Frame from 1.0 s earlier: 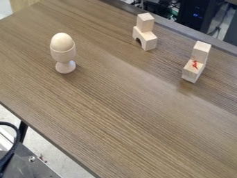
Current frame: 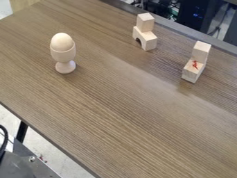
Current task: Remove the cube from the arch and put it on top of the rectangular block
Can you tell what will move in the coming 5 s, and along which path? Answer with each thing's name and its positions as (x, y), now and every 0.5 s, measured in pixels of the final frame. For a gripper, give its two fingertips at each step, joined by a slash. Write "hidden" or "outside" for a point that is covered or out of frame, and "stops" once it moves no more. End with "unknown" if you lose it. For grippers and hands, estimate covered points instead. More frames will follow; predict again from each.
small wooden cube: (145, 22) (145, 22) (145, 22) (143, 23) (142, 23) (140, 20) (141, 6) (153, 39) (171, 65) (181, 62) (187, 61)
black robot gripper: outside (137, 10)/(164, 13) (140, 16)/(166, 18) (137, 22)/(160, 23) (133, 29)/(153, 29) (131, 31)/(148, 30) (130, 17)/(153, 16) (141, 48)/(165, 52) (157, 72)/(178, 79) (167, 69)/(188, 76) (173, 68)/(194, 74)

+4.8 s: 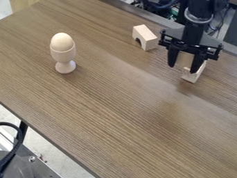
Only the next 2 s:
small wooden cube: (185, 60) (189, 63) (192, 64) (194, 63) (195, 62)
black robot gripper: (171, 67)/(193, 73) (176, 70)/(196, 76) (178, 71)/(199, 77) (181, 69)/(201, 76) (182, 69)/(202, 75)

